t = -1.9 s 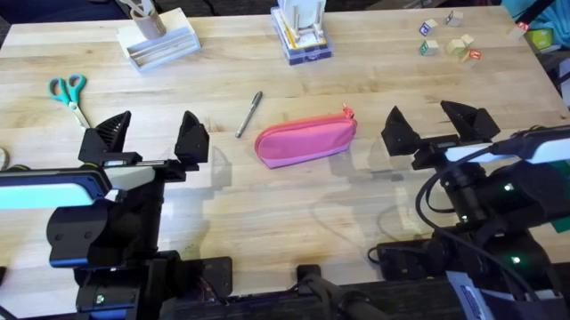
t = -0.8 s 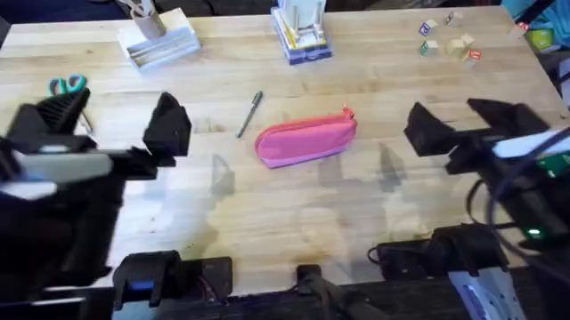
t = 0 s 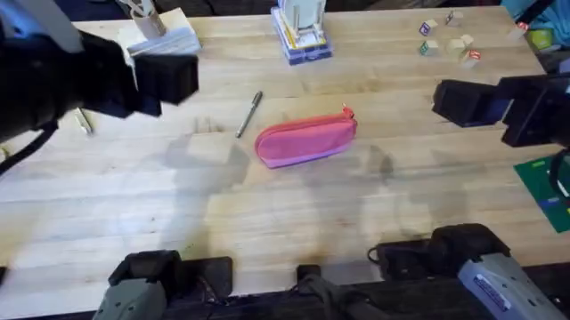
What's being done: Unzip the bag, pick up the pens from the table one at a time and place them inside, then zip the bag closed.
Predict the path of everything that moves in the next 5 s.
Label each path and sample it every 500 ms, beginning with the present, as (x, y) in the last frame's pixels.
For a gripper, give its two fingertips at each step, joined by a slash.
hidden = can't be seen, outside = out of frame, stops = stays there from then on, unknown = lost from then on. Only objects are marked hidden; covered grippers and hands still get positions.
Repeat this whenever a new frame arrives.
robot's left gripper: (116, 39)/(184, 56) (198, 81)/(227, 131) (243, 98)/(250, 145) (264, 115)/(265, 152) (280, 118)/(280, 154) (280, 118)/(280, 154) (280, 135)/(280, 135) stops
robot's right gripper: (442, 85)/(502, 82) (442, 85)/(502, 82) (441, 89)/(500, 87) (441, 89)/(500, 87) (441, 89)/(500, 87) (441, 89)/(500, 87) (432, 92)/(487, 92) (383, 97)/(422, 102) (350, 88)/(385, 92) (333, 99)/(365, 101) (325, 111)/(347, 111)

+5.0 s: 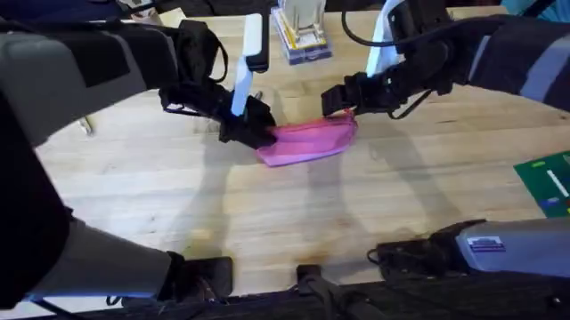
pink zippered pencil bag: (307, 140) (306, 140) (307, 140) (301, 134) (295, 128) (289, 122) (303, 133) stops
robot's left gripper: (280, 135)/(280, 135) (280, 135)/(280, 135) (280, 136)/(280, 136) (281, 135)/(281, 135) (271, 138)/(271, 138) (269, 140)/(269, 140) (280, 133)/(280, 133) stops
robot's right gripper: (325, 111)/(347, 111) (338, 111)/(338, 112) (339, 109)/(339, 109) (339, 97)/(339, 97) (299, 81)/(300, 81) (288, 84)/(288, 84) (323, 73)/(364, 66) (370, 67)/(413, 67) (370, 101)/(412, 80) (376, 125)/(409, 78) (381, 124)/(413, 75)

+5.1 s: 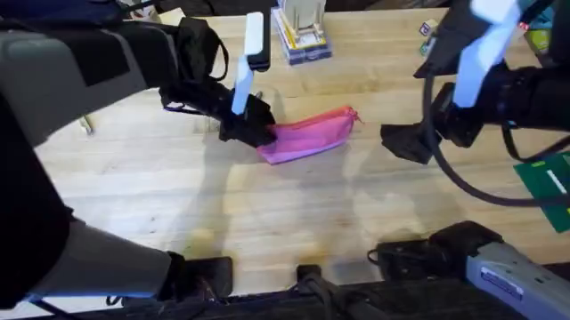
robot's right gripper: (380, 124)/(412, 76) (371, 127)/(397, 82) (360, 128)/(383, 90) (346, 126)/(365, 92) (346, 119)/(356, 100) (350, 112)/(350, 112) (354, 108)/(354, 108) (330, 111)/(330, 111) (286, 121)/(286, 121) (270, 129)/(271, 128) (270, 156)/(280, 111)

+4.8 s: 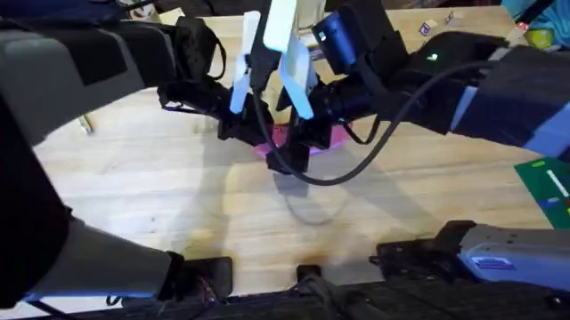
robot's left gripper: (279, 132)/(279, 132) (279, 132)/(279, 132) (279, 114)/(280, 149) (269, 101)/(272, 142) (239, 97)/(248, 140) stops
robot's right gripper: (265, 153)/(275, 110) (288, 156)/(299, 108) (320, 162)/(333, 105) (317, 140)/(334, 88) (325, 121)/(333, 67) (331, 89)/(331, 89) (319, 107)/(319, 107) (310, 120)/(310, 120) (305, 120)/(305, 120) (306, 137)/(300, 114) (307, 145)/(298, 107)

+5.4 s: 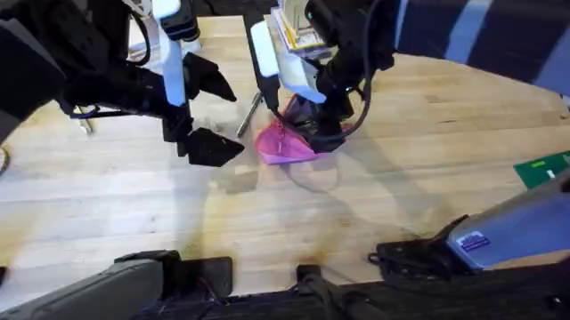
gray pen: (249, 114) (249, 114) (249, 114) (249, 114) (249, 114) (249, 114) (249, 114) (247, 113) (250, 106) (266, 90) (282, 75)
robot's left gripper: (237, 97)/(246, 140) (225, 77)/(246, 113) (220, 48)/(258, 74) (217, 54)/(257, 73) (225, 55)/(267, 70) (234, 70)/(271, 81) (233, 101)/(266, 110) (232, 102)/(265, 111) (248, 106)/(249, 106) (246, 99)/(246, 99) (273, 54)/(273, 54)
robot's right gripper: (307, 143)/(297, 105) (316, 122)/(322, 69) (327, 109)/(349, 52) (333, 114)/(360, 61) (332, 114)/(362, 65) (334, 119)/(364, 70) (336, 123)/(365, 75) (336, 123)/(365, 75) (336, 123)/(365, 75) (343, 120)/(374, 70) (394, 128)/(434, 60)

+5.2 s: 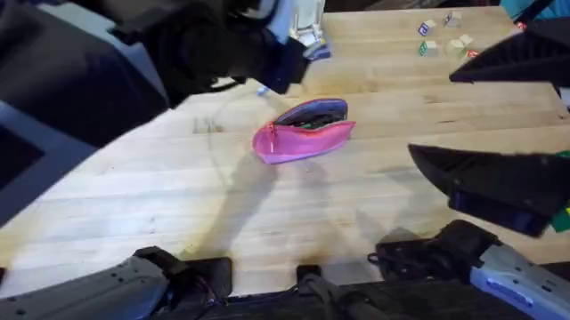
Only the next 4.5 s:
gray pen: (289, 68) (320, 85) hidden hidden hidden hidden hidden (316, 127) stops
robot's left gripper: (300, 61)/(301, 61) (335, 75)/(335, 75) (324, 110)/(324, 110) (302, 122)/(316, 134) (296, 101)/(328, 128) (242, 86)/(283, 114) (228, 81)/(270, 110) (220, 80)/(259, 115) (211, 74)/(243, 111) (193, 72)/(220, 114)
robot's right gripper: (413, 144)/(455, 75) (427, 156)/(469, 84) (427, 156)/(469, 84) (427, 156)/(469, 84) (427, 156)/(469, 84) (427, 156)/(469, 83) (427, 156)/(469, 83) (427, 156)/(469, 83) (417, 148)/(458, 79) (370, 124)/(408, 76)

